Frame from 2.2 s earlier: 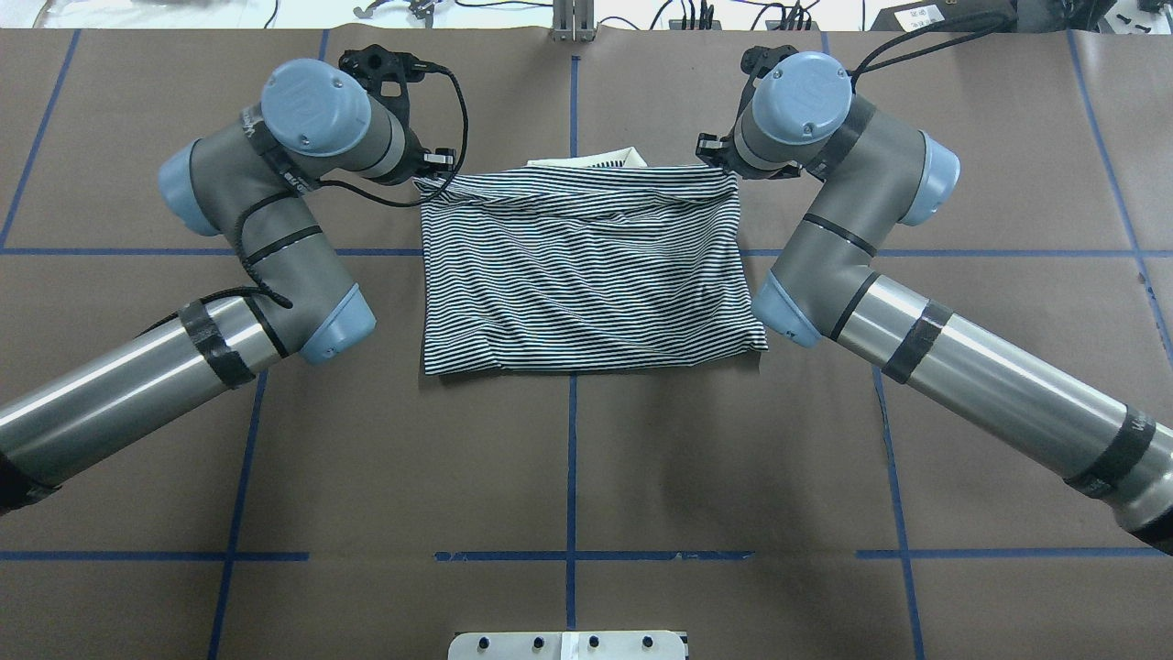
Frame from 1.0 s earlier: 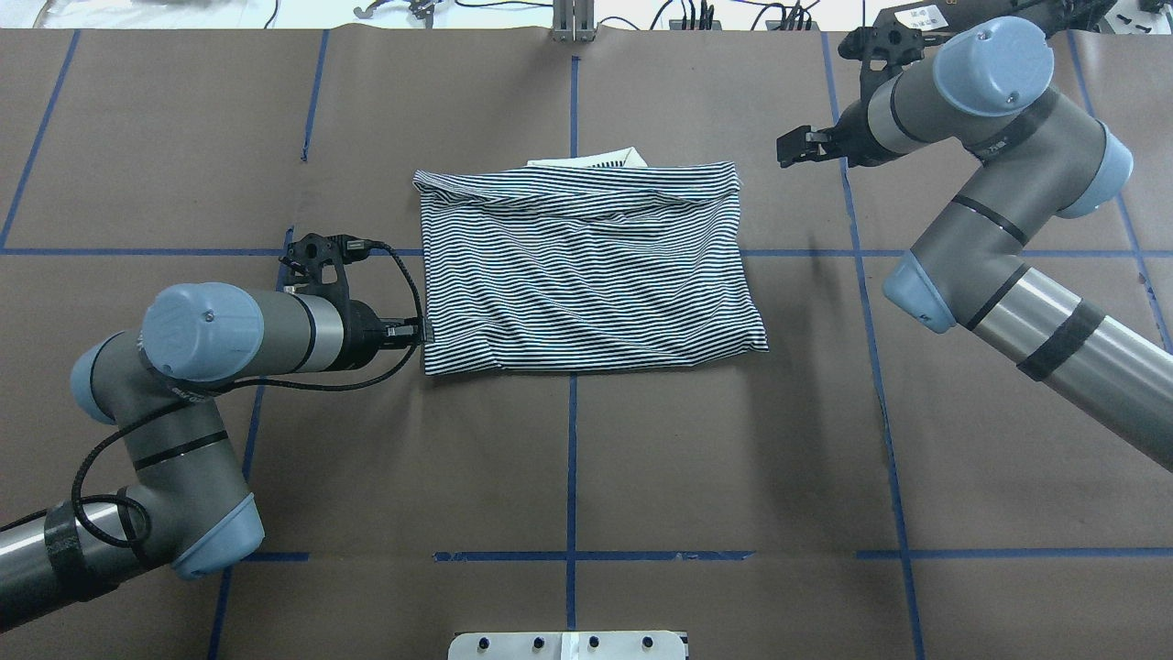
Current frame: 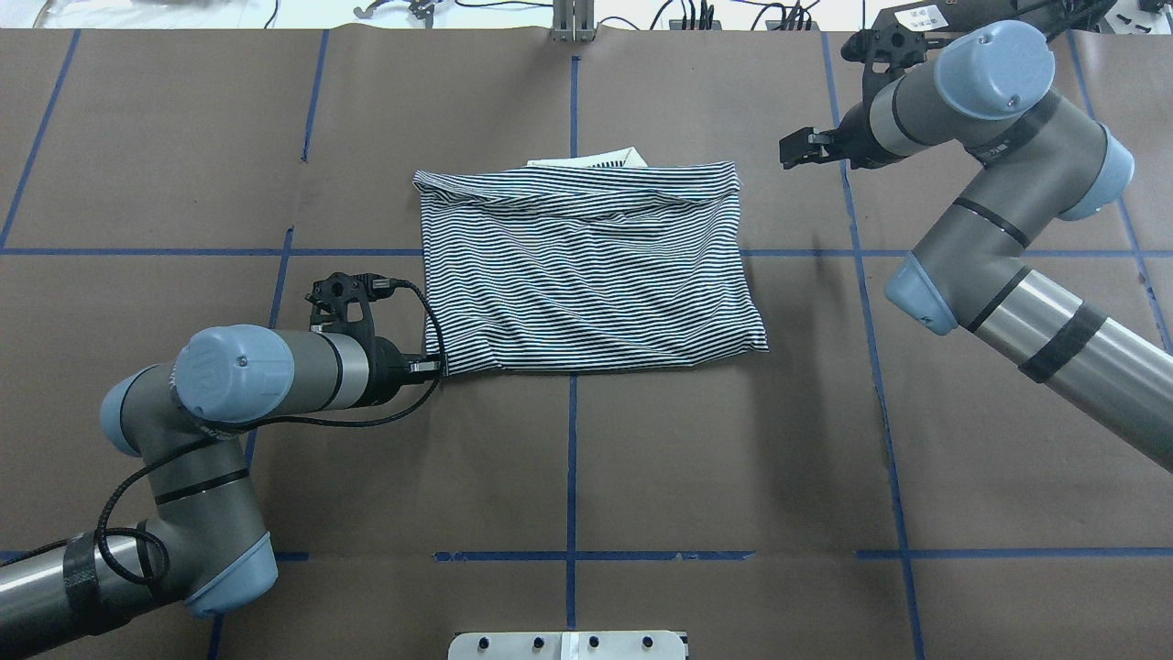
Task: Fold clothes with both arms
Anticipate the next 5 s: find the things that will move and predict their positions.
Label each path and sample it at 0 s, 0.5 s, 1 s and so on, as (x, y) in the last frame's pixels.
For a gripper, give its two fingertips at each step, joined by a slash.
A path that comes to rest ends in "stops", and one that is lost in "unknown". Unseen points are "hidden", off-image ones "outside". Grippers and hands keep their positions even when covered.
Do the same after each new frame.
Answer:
black and white striped shirt: (586, 268) (555, 258) (524, 248) (488, 231) (446, 205) (429, 194) stops
robot's left gripper: (432, 369)/(451, 367) (430, 359)/(431, 359) (353, 259)/(354, 259) (317, 132)/(319, 132) (275, 88)/(277, 88) (265, 93)/(312, 109) (256, 95)/(313, 115) (255, 98)/(312, 118) stops
robot's right gripper: (787, 163)/(848, 163) (787, 163)/(848, 163) (785, 163)/(847, 164) (783, 164)/(845, 165) (755, 169)/(816, 173) (636, 157)/(692, 176) (543, 153)/(585, 178) (547, 169)/(580, 190) (549, 175)/(581, 194) (537, 167)/(567, 185) (538, 168)/(561, 182)

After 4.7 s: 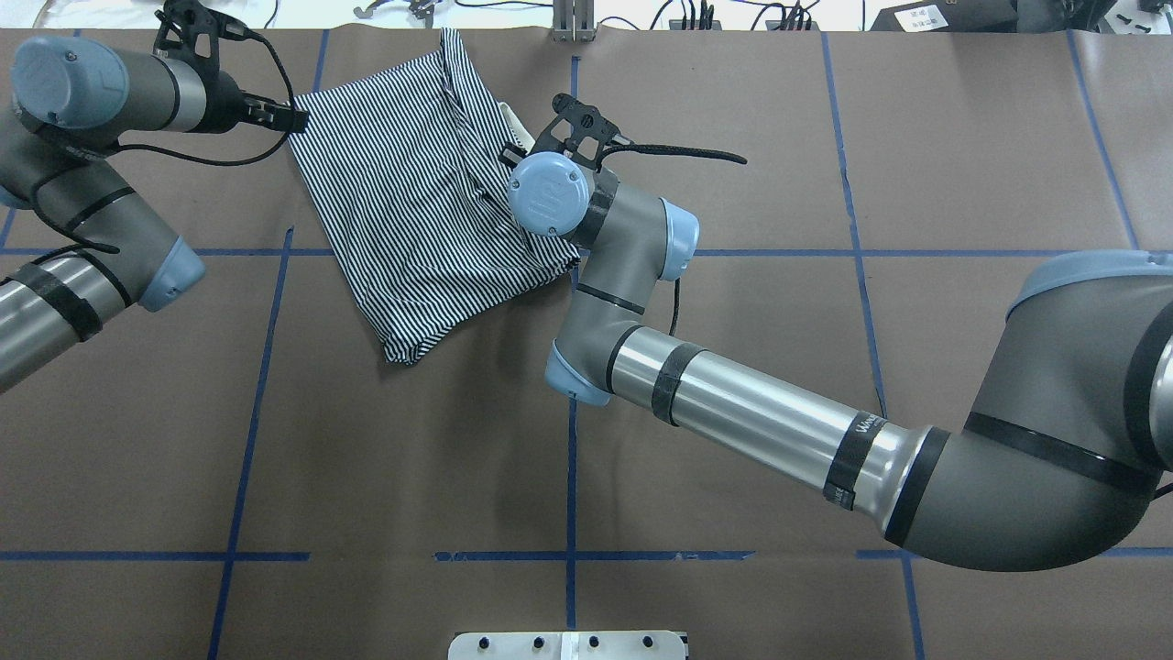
black and white striped shirt: (429, 194) (429, 194) (453, 207) (522, 248) (565, 277) (572, 284) stops
robot's left gripper: (250, 99)/(308, 119) (247, 103)/(304, 123) (249, 102)/(306, 122) (253, 102)/(310, 122) (256, 103)/(313, 123) (257, 103)/(314, 123) (257, 104)/(314, 124) (258, 103)/(315, 124) (264, 120)/(318, 140) (255, 136)/(309, 156) (256, 138)/(309, 158)
robot's right gripper: (536, 166)/(566, 185) (541, 172)/(550, 177) (566, 195)/(569, 196) (647, 244)/(650, 245) (690, 297)/(692, 298) (676, 302)/(707, 310) (643, 312)/(714, 309) (601, 320)/(658, 303) (618, 369)/(672, 328) (634, 391)/(672, 350) (648, 405)/(675, 371)

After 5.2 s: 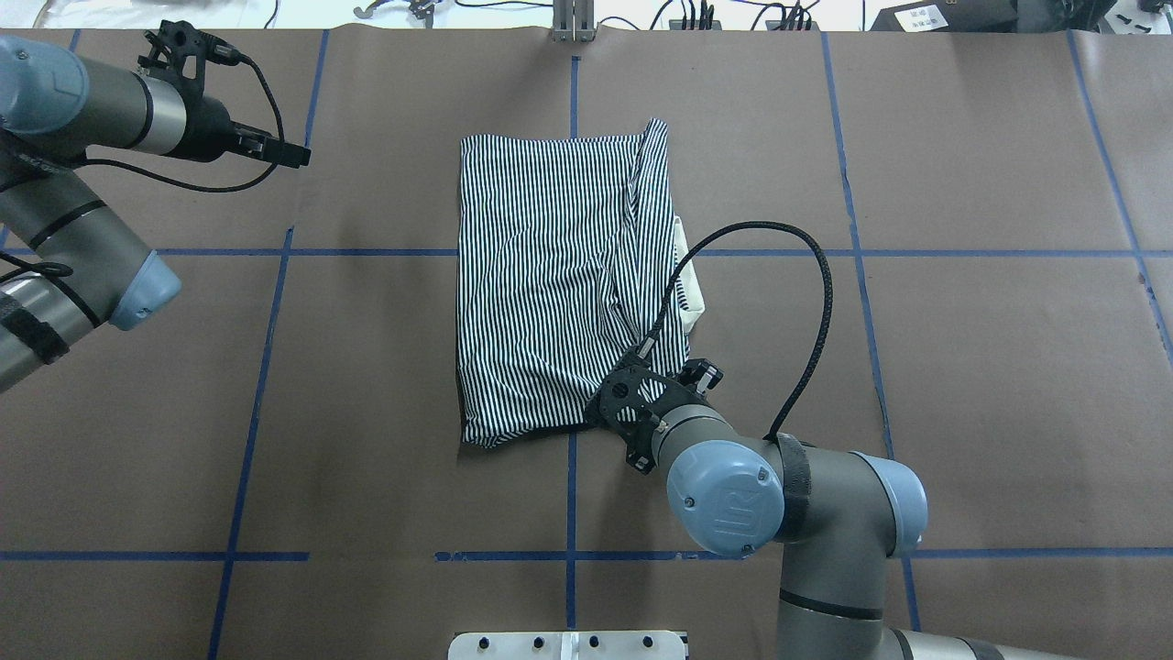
robot's right gripper: (647, 411)/(673, 378) (653, 413)/(673, 387) (666, 392)/(675, 380) (687, 377)/(687, 377) (725, 401)/(725, 401) (704, 415)/(727, 398) (664, 342)/(732, 316) (621, 221)/(688, 214) (603, 178)/(647, 176) (614, 187)/(650, 183) (623, 199)/(657, 192)

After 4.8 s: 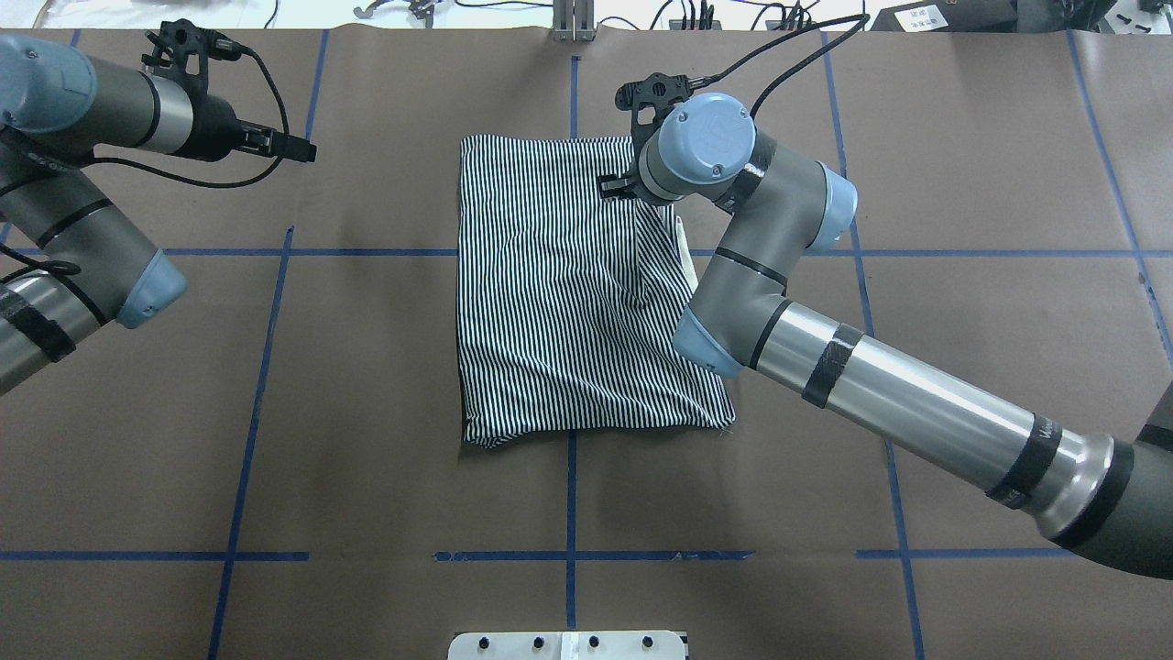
robot's left gripper: (261, 141)/(315, 154) (257, 143)/(311, 157) (256, 144)/(310, 158) (258, 144)/(312, 158) (258, 144)/(312, 158) (260, 142)/(314, 156) (263, 133)/(319, 142) (259, 204)/(319, 203) (348, 316)/(397, 280) (406, 358)/(432, 323) (441, 401)/(473, 366)
robot's right gripper: (620, 194)/(656, 188) (627, 205)/(653, 199) (648, 204)/(649, 204) (681, 212)/(681, 212) (685, 216)/(687, 215) (684, 192)/(731, 178) (718, 198)/(782, 183) (785, 250)/(847, 249) (824, 285)/(875, 302) (814, 288)/(864, 307) (809, 287)/(858, 305)

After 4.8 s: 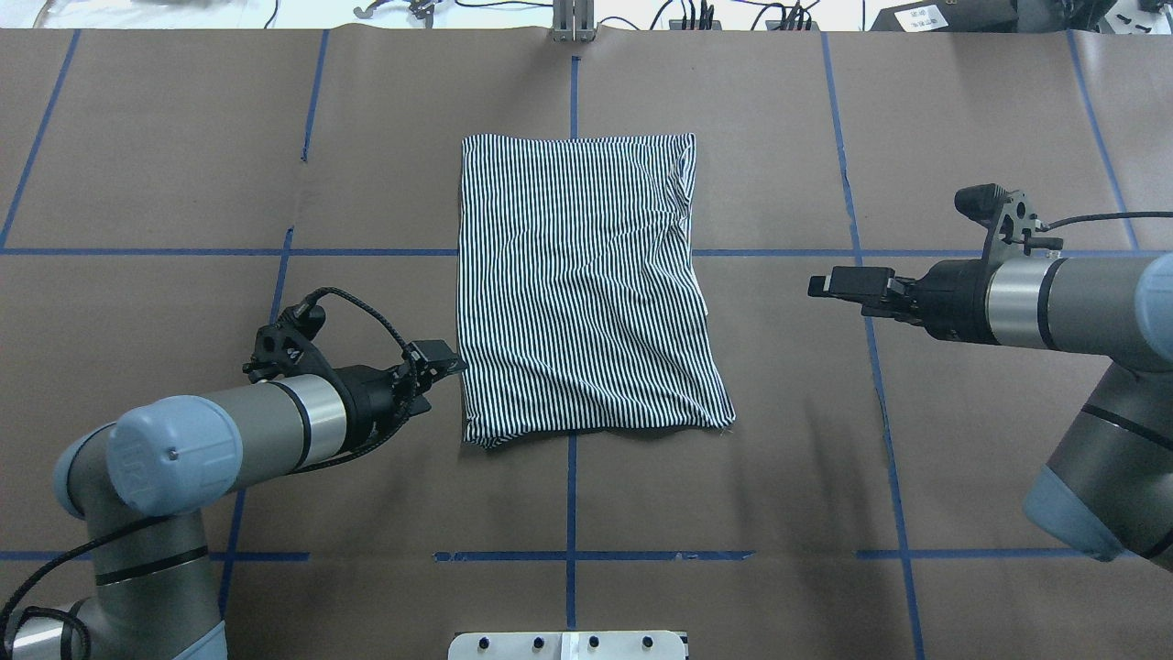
robot's left gripper: (425, 395)/(459, 356) (462, 395)/(490, 366) (463, 414)/(491, 386) (465, 432)/(494, 405) (466, 442)/(495, 416) (466, 443)/(496, 417) (470, 443)/(499, 417) (477, 439)/(495, 423) (481, 431)/(490, 423) (483, 418)/(485, 417) (485, 416)/(487, 415)
robot's right gripper: (810, 287)/(860, 305) (807, 288)/(856, 306) (805, 291)/(854, 309) (801, 293)/(851, 311) (800, 295)/(850, 312) (800, 296)/(849, 313) (799, 296)/(849, 314) (799, 297)/(848, 314) (798, 297)/(847, 314) (748, 301)/(798, 326) (650, 333)/(707, 365)

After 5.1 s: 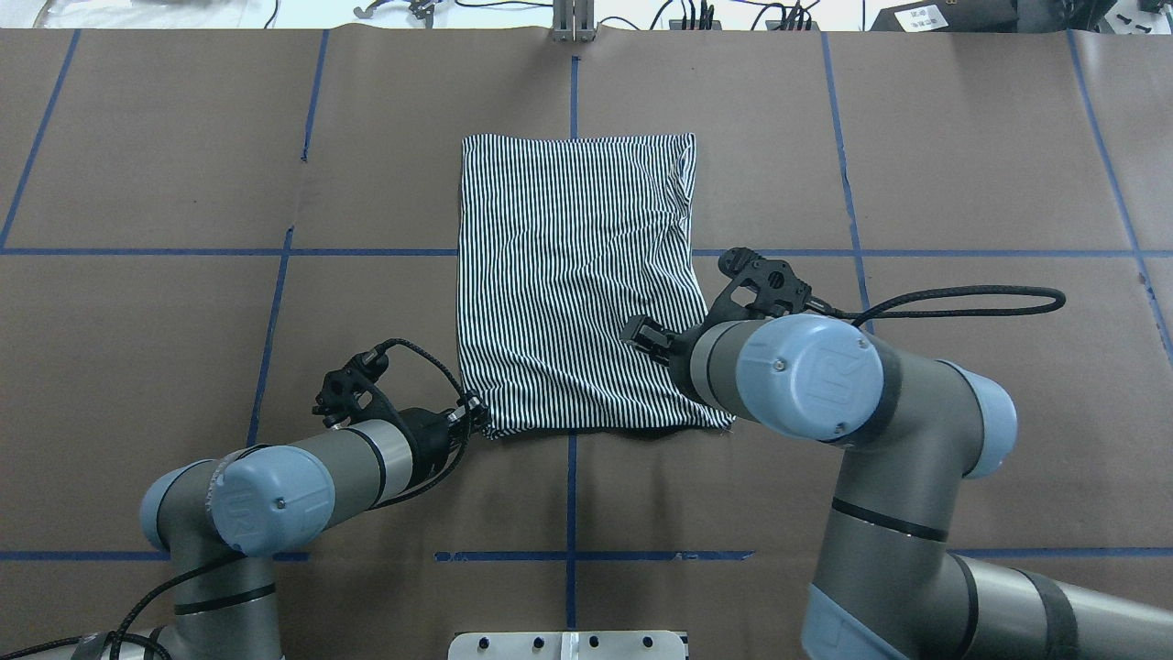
robot's right gripper: (641, 340)/(700, 373) (626, 346)/(679, 383) (650, 356)/(690, 387) (656, 364)/(695, 394) (656, 373)/(694, 402) (656, 380)/(694, 409) (657, 388)/(691, 413) (659, 394)/(689, 416) (659, 397)/(689, 419) (668, 403)/(679, 411) (667, 403)/(670, 405)

